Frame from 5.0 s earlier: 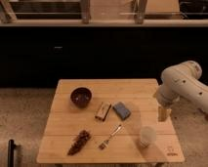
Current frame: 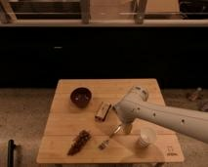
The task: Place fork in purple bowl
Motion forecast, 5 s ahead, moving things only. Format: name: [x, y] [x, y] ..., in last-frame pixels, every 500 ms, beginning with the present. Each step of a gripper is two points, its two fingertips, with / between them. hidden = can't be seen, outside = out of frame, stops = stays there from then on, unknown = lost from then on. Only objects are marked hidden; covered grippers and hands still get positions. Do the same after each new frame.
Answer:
robot's right gripper: [125, 131]/[117, 109] [122, 132]/[115, 110] [121, 132]/[114, 111] [122, 132]/[115, 111] [120, 130]/[113, 110] [119, 130]/[112, 110] [119, 129]/[111, 109] [118, 134]/[108, 115] [118, 140]/[106, 121] [116, 143]/[103, 125] [115, 146]/[102, 128]

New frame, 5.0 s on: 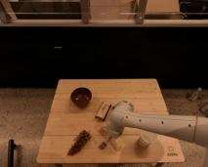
metal fork: [110, 137] [109, 133] [108, 129] [108, 124] [107, 120] [106, 116] [105, 111] [105, 107] [104, 102] [103, 98] [102, 94]
robot's right gripper: [115, 146]/[102, 128] [111, 141]/[105, 133] [110, 137]/[108, 135] [110, 133]/[108, 131] [110, 128]/[108, 126] [108, 121]/[106, 118] [106, 114]/[104, 112] [103, 109]/[102, 107] [102, 105]/[100, 103] [101, 100]/[99, 98] [100, 97]/[99, 95]

